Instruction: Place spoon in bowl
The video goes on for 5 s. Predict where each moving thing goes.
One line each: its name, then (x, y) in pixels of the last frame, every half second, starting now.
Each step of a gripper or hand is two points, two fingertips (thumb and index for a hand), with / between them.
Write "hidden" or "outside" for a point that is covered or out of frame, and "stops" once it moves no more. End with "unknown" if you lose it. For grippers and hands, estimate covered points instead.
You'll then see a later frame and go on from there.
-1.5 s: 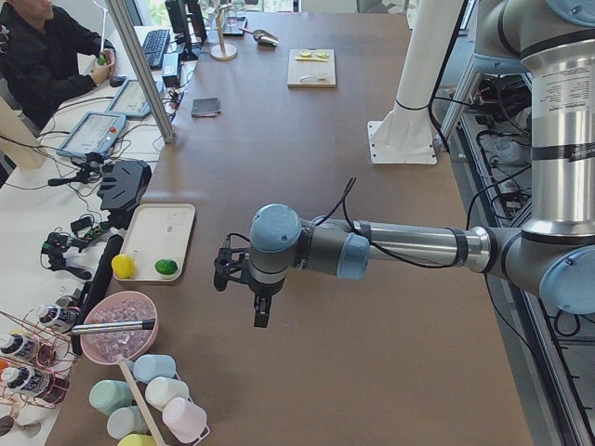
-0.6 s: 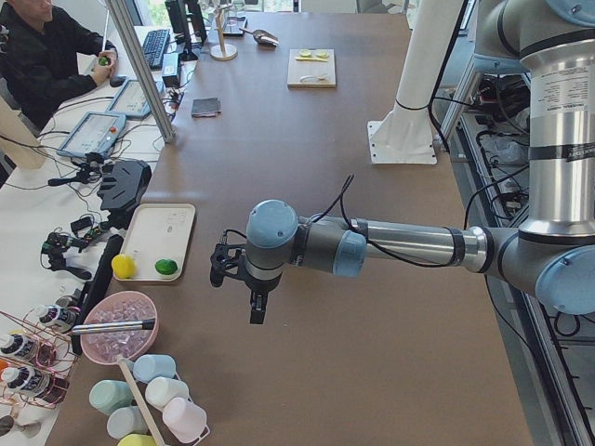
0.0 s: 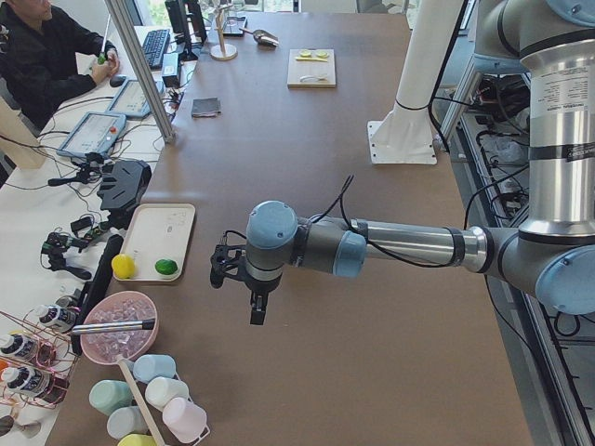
hand on the left: (99, 61)/(110, 64) (89, 65)/(98, 69) (79, 69)/(86, 73) (60, 53)/(65, 56) (38, 26)/(42, 26) (57, 37)/(61, 40) (64, 39)/(68, 43) (58, 32)/(62, 34) (45, 21)/(50, 18) stops
hand on the right: (108, 54)/(107, 59) (96, 55)/(99, 60) (85, 55)/(90, 60) (68, 40)/(72, 41) (53, 16)/(50, 10) (71, 33)/(73, 27) (91, 44)/(98, 42) (99, 49)/(108, 48) stops
robot's left gripper: (256, 318)/(259, 283) (255, 318)/(259, 283) (255, 317)/(259, 283) (255, 317)/(259, 283) (255, 318)/(259, 283) (254, 317)/(259, 282) (239, 301)/(246, 268) (226, 272)/(236, 240) (226, 241)/(234, 212) (241, 239)/(247, 214) (263, 248)/(270, 224)
robot's right gripper: (297, 8)/(296, 1) (297, 8)/(296, 1) (297, 8)/(296, 1) (297, 8)/(296, 1) (297, 8)/(297, 1) (297, 8)/(297, 1) (295, 6)/(294, 0) (292, 3)/outside (286, 0)/outside stops

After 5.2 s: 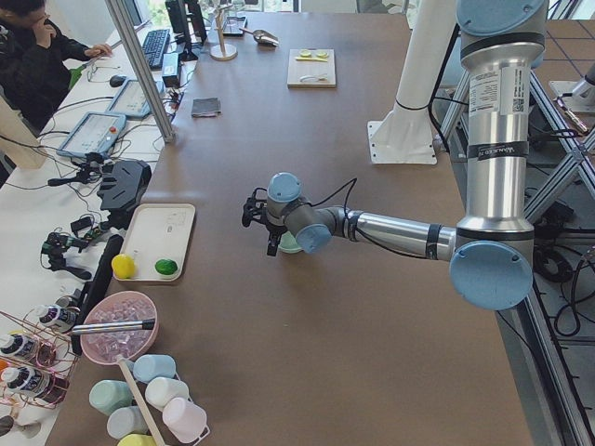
light green bowl: (291, 237) (291, 237) (291, 237) (288, 227) (281, 209) (276, 182) (274, 151) (272, 122) (273, 128) stops
robot's left gripper: (271, 252)/(277, 228) (278, 257)/(283, 234) (283, 263)/(287, 243) (287, 252)/(288, 251) (282, 229)/(282, 228) (252, 175)/(252, 174) (262, 139)/(262, 138) (274, 138)/(274, 137) (274, 140)/(274, 138) (268, 143)/(270, 125) (242, 157)/(247, 137)
robot's right gripper: (285, 2)/outside (285, 3)/outside (285, 4)/outside (285, 4)/outside (283, 3)/outside (283, 3)/outside (283, 5)/outside (284, 6)/(284, 1) (284, 7)/(284, 2) (281, 8)/(282, 3) (285, 26)/(286, 21)

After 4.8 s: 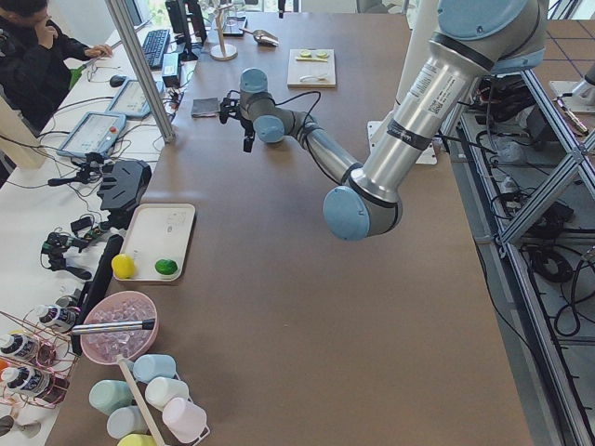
white spoon: (315, 77) (315, 77) (315, 77) (315, 77) (315, 77) (315, 77) (315, 77) (315, 77) (314, 73) (293, 77) (272, 81)
hand on the left: (43, 23)/(48, 19) (47, 24)/(53, 20) (50, 25)/(55, 20) (48, 23)/(53, 17) (44, 22)/(50, 18) (54, 32)/(59, 33) (66, 47)/(71, 52) (84, 73)/(90, 78) (65, 50)/(71, 52) (44, 31)/(48, 30) (25, 14)/(28, 10)
hand on the right: (101, 51)/(112, 50) (101, 51)/(112, 50) (101, 51)/(112, 50) (101, 51)/(112, 50) (101, 51)/(111, 50) (99, 49)/(108, 49) (97, 51)/(105, 51) (95, 59)/(99, 63) (76, 39)/(74, 35) (58, 22)/(56, 18) (43, 8)/(40, 4)
robot's left gripper: (249, 152)/(253, 132) (237, 160)/(244, 139) (237, 161)/(243, 140) (237, 160)/(243, 140) (237, 160)/(243, 139) (236, 159)/(243, 139) (236, 159)/(243, 139) (237, 159)/(243, 138) (237, 159)/(243, 138) (237, 159)/(243, 139) (235, 167)/(242, 147)
robot's right gripper: (281, 18)/(283, 13) (297, 47)/(296, 40) (308, 70)/(305, 62) (309, 79)/(306, 71) (309, 81)/(306, 74) (307, 83)/(305, 77) (306, 80)/(305, 77) (306, 79)/(305, 78) (305, 76)/(304, 75) (292, 69)/(292, 68) (260, 80)/(260, 79)

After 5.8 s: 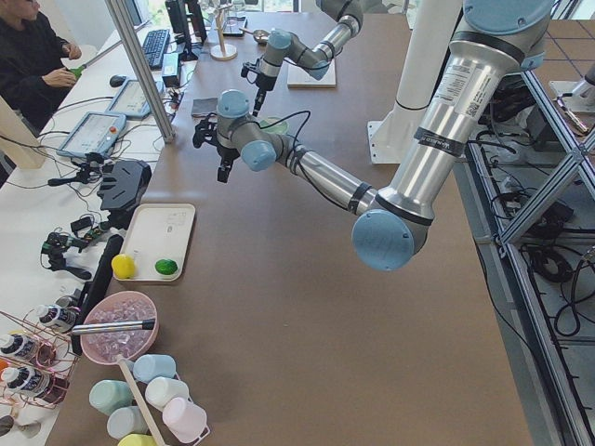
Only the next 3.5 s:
hand on the left: (68, 71)/(75, 76) (74, 67)/(82, 72) (84, 69)/(91, 73) (90, 70)/(96, 73) (85, 70)/(91, 72) (79, 71)/(86, 71) stops
hand on the right: (71, 50)/(73, 56) (75, 60)/(81, 64) (87, 60)/(89, 66) (96, 60)/(96, 67) stops
robot's left gripper: (224, 182)/(232, 160) (224, 182)/(232, 161) (223, 182)/(231, 160) (216, 180)/(224, 159) (206, 193)/(214, 172) (217, 219)/(224, 196) (211, 259)/(221, 231) (226, 296)/(233, 263)
robot's right gripper: (254, 116)/(254, 114) (258, 121)/(258, 119) (258, 122)/(259, 117) (251, 100)/(253, 92) (248, 56)/(251, 51) (259, 37)/(259, 29) (283, 16)/(280, 7) (294, 12)/(293, 5)

